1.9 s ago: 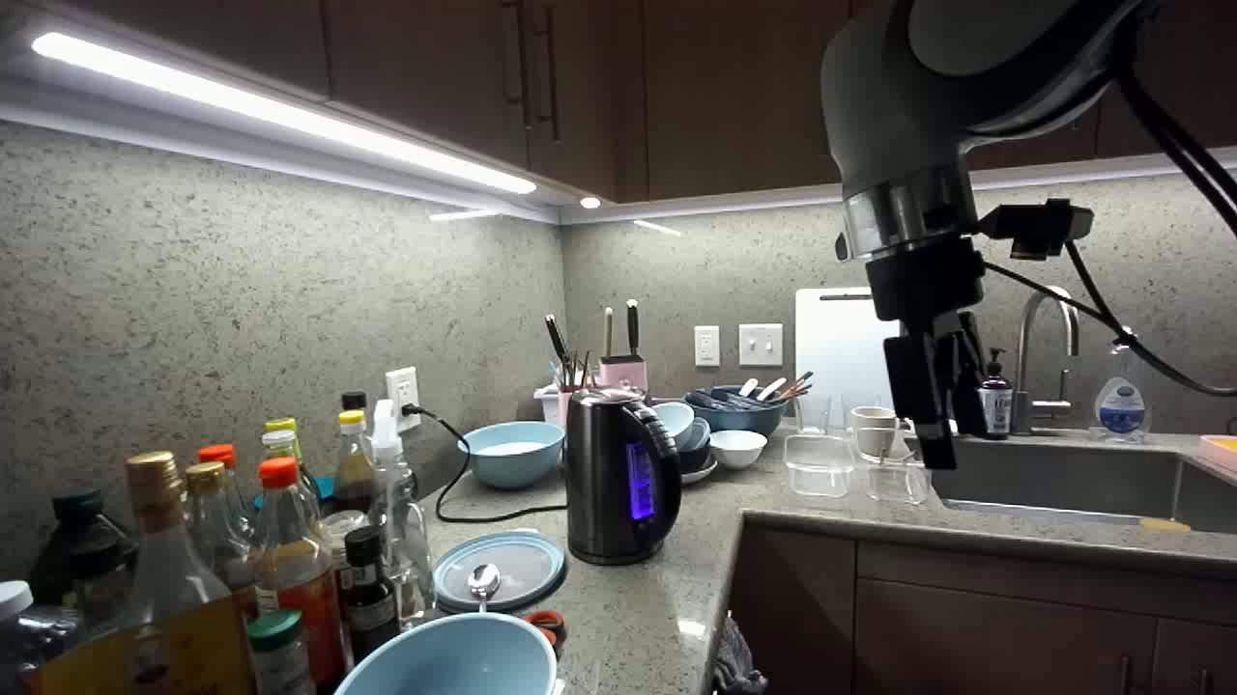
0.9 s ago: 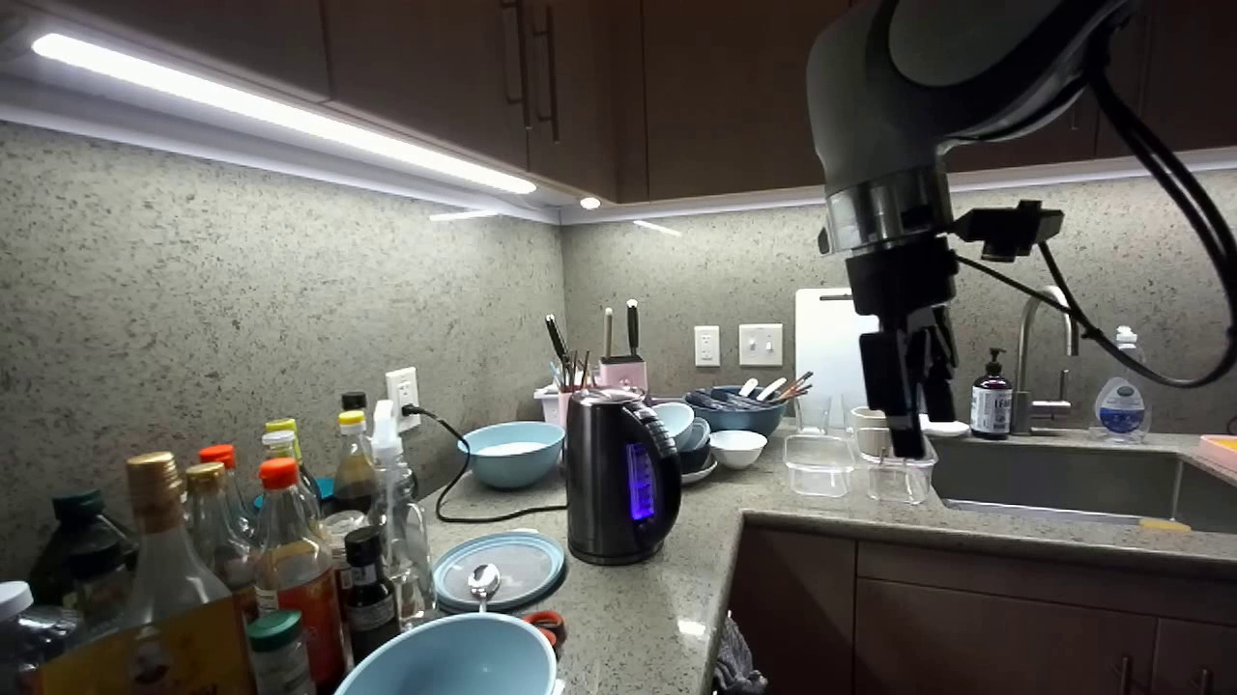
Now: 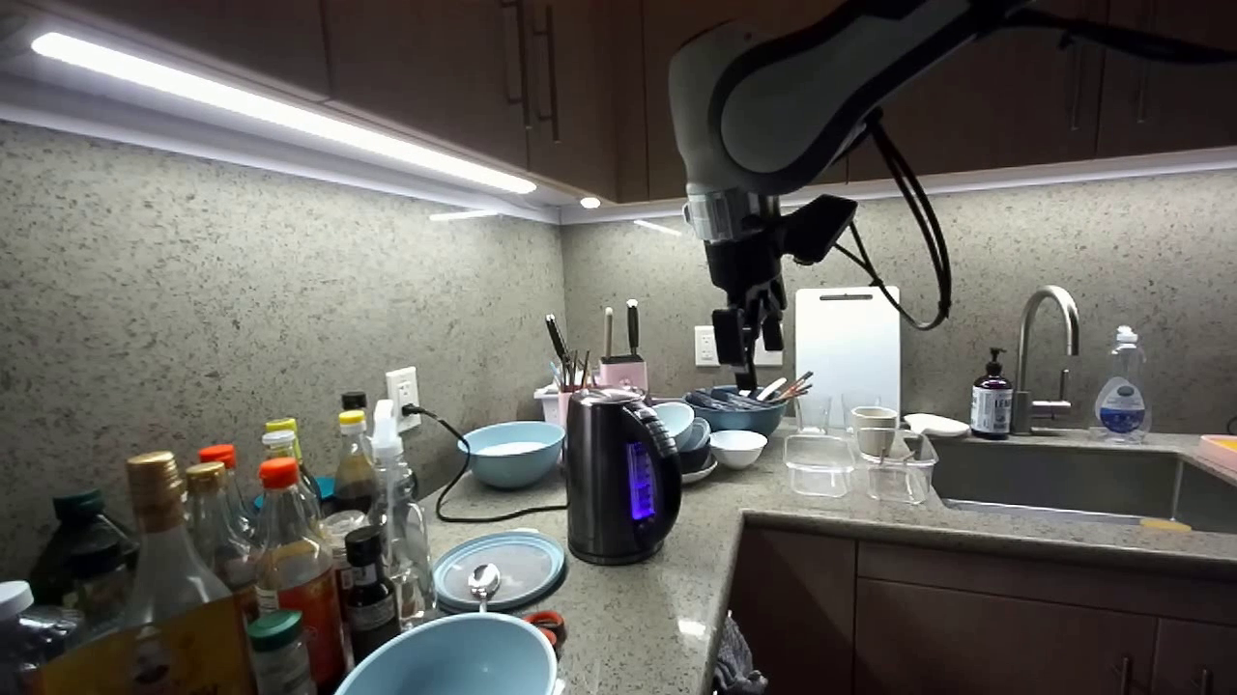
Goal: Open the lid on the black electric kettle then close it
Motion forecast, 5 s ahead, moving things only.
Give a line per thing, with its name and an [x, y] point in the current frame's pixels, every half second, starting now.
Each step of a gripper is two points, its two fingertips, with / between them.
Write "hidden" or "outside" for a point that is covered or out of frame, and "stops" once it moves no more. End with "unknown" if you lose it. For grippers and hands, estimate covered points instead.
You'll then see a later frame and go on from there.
black kettle lid: [605, 396] [605, 396] [605, 396] [605, 396] [605, 396] [605, 396] [605, 396] [605, 396] [605, 396] [613, 381] [618, 369]
gripper: [774, 350]/[749, 387] [738, 385]/[689, 408] [710, 390]/[656, 410] [704, 391]/[650, 407] [692, 393]/[639, 409] [705, 388]/[653, 403] [702, 393]/[650, 407] [701, 401]/[648, 414] [699, 419]/[645, 431] stops

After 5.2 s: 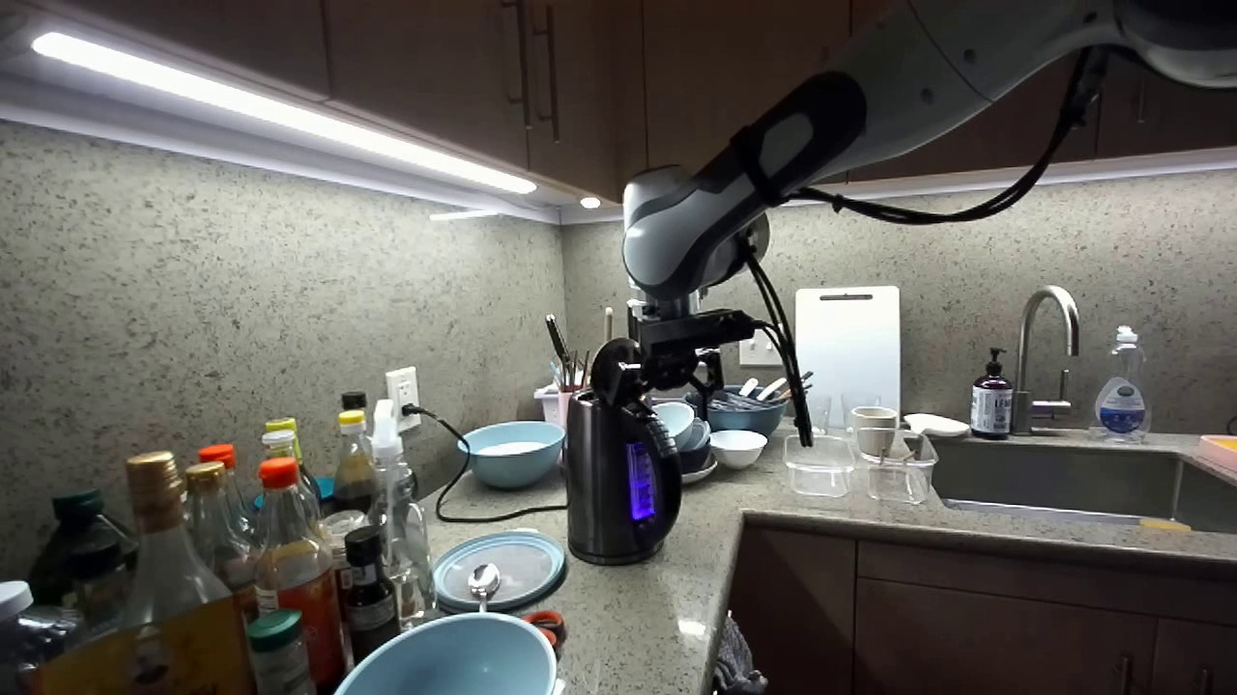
black kettle lid: [618, 369] [618, 369] [618, 369] [618, 369] [616, 372] [613, 375] [611, 378] [607, 389] stops
gripper: [701, 419]/[646, 432] [702, 385]/[641, 397] [717, 342]/[650, 356] [722, 341]/[656, 357] [700, 352]/[637, 364] [668, 346]/[614, 357] [648, 350]/[595, 358] [652, 374]/[598, 378] [653, 382]/[600, 388] [652, 391]/[599, 399] [649, 390]/[598, 400]

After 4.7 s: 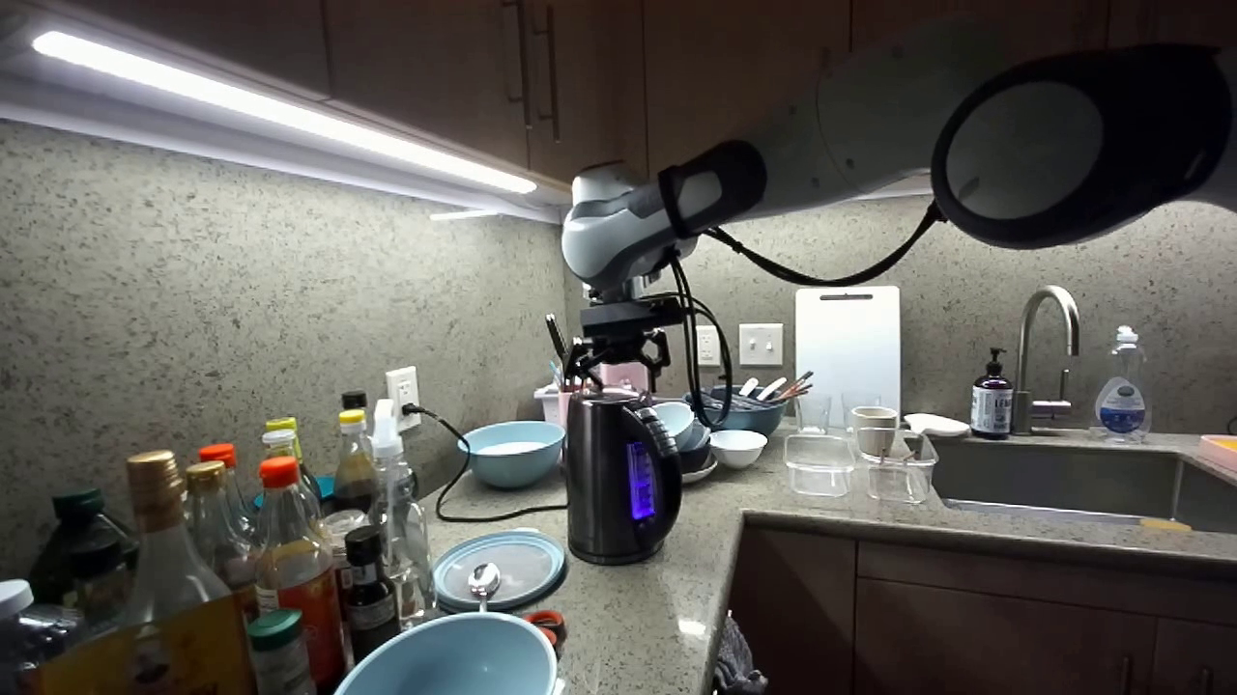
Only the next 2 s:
gripper: [651, 391]/[599, 400] [649, 389]/[598, 399] [650, 389]/[600, 398] [646, 362]/[595, 371] [635, 314]/[581, 322]

